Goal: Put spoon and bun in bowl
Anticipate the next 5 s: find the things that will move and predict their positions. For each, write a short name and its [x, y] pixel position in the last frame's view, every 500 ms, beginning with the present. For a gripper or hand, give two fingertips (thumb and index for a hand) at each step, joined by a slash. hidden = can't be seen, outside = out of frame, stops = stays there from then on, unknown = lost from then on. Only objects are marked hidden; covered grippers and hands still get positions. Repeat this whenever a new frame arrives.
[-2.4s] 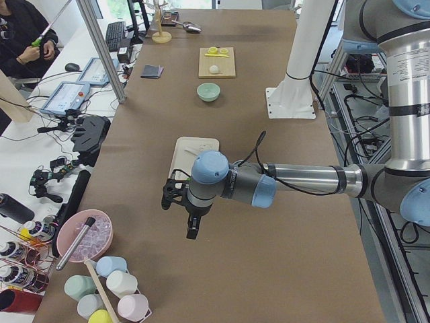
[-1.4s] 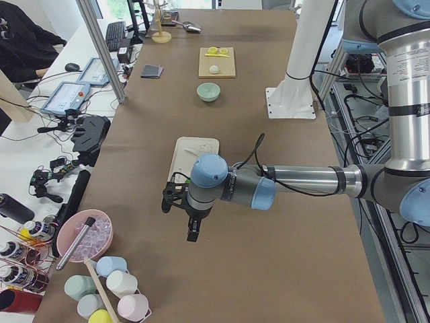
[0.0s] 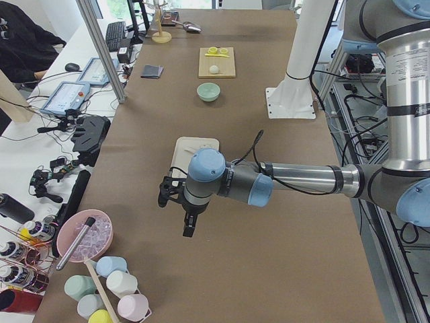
white spoon: [198, 153] [198, 153] hidden hidden hidden [198, 153] [198, 153] [198, 153] [198, 153] [197, 144] [194, 122]
hand on the left: [44, 72]/[46, 74] [44, 73]/[46, 75] [44, 73]/[46, 75] [44, 73]/[46, 75] [44, 73]/[46, 75] [44, 73]/[46, 75] [44, 73]/[46, 75] [44, 73]/[46, 75] [32, 40]/[36, 40] [22, 16]/[25, 14] [14, 10]/[15, 8]
robot's left gripper: [187, 232]/[191, 207] [186, 231]/[191, 206] [183, 225]/[188, 201] [166, 195]/[176, 174] [166, 159]/[176, 142] [178, 148]/[187, 134] [185, 150]/[192, 138] [186, 156]/[193, 145] [188, 156]/[193, 148] [194, 153]/[194, 152] [192, 132]/[193, 131]
robot's right gripper: [221, 7]/[221, 2] [221, 7]/[221, 2] [221, 7]/[221, 2] [220, 7]/[220, 2] [215, 5]/[215, 0] [212, 6]/[212, 2] [211, 7]/[211, 3] [211, 8]/[210, 4] [211, 8]/[210, 5] [211, 8]/[210, 5] [209, 12]/[210, 9]

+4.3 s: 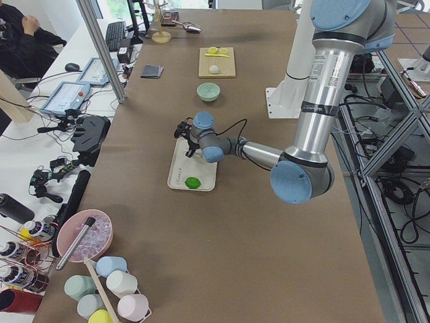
white spoon: [198, 153] [195, 131] [193, 110] [191, 90] [194, 83] [197, 82] [200, 82] [203, 81] [204, 80] [204, 81] [203, 86]
hand on the left: [25, 18]/[30, 16] [17, 12]/[19, 11] [10, 6]/[9, 5] [4, 1]/[1, 1] [6, 2]/[2, 1] [3, 3]/[1, 1] outside outside outside outside outside
robot's left gripper: [191, 155]/[192, 152] [195, 144]/[196, 142] [186, 115]/[187, 113] [188, 91]/[188, 89] [191, 84]/[191, 82] [194, 83]/[194, 82] [196, 84]/[196, 82] [201, 83]/[201, 82] [204, 83]/[204, 82] [199, 82]/[199, 81] [194, 86]/[194, 85]
robot's right gripper: [211, 8]/[210, 5] [210, 9]/[210, 6] [208, 25]/[208, 21] [210, 52]/[211, 47] [214, 68]/[215, 62] [213, 72]/[214, 68] [211, 70]/[211, 68] [206, 67]/[207, 66] stops

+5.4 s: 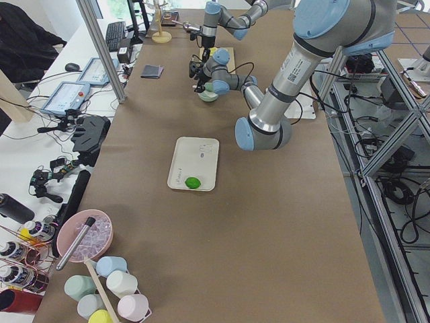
white bun: hidden hidden hidden [210, 79] [211, 84] [212, 89] [212, 92] stops
robot's left gripper: [195, 91]/[195, 80] [186, 100]/[189, 86] [168, 121]/[174, 105] [153, 136]/[159, 119] [143, 158]/[152, 140] [142, 168]/[153, 150] [152, 197]/[162, 177] [165, 230]/[173, 207] [177, 239]/[183, 214] [180, 232]/[184, 208] [181, 228]/[184, 204]
robot's right gripper: [203, 69]/[203, 68] [200, 74]/[200, 74] [203, 83]/[204, 82] [207, 80]/[210, 74] [206, 76]/[210, 69] [206, 60]/[206, 53] [206, 40]/[206, 31] [203, 23]/[204, 15] [213, 10]/[212, 4] [217, 9]/[215, 3] [217, 9]/[216, 3]

